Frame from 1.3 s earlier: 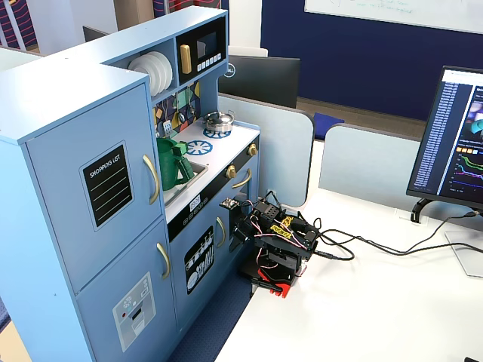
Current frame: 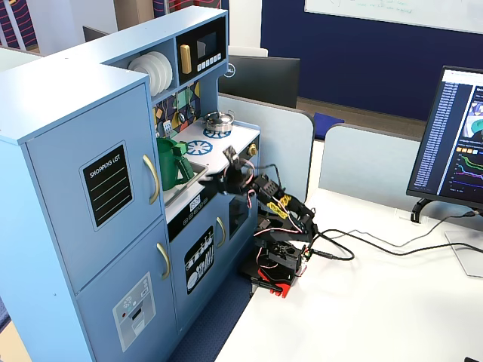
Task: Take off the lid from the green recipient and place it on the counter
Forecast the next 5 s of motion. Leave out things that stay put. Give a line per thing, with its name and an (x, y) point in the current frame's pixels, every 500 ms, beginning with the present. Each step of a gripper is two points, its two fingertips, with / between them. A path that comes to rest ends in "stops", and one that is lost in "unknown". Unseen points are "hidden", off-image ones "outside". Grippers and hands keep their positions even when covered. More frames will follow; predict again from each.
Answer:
green lid: (166, 146) (166, 146) (166, 146) (166, 146) (166, 146) (167, 134) (198, 118) (211, 140) (210, 146) (210, 151) (210, 151)
black robot gripper: (198, 182)/(205, 176) (184, 167)/(196, 155) (174, 158)/(186, 143) (168, 152)/(180, 140) (172, 149)/(180, 141) (173, 137)/(182, 130) (205, 121)/(214, 114) (217, 142)/(226, 138) (215, 147)/(226, 143) (213, 153)/(225, 147) (207, 167)/(222, 158)

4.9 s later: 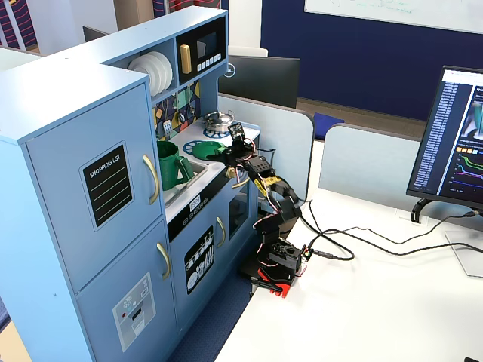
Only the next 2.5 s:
black robot gripper: (206, 158)/(223, 149) (211, 203)/(222, 196) (217, 248)/(221, 244) (232, 250)/(234, 247) stops

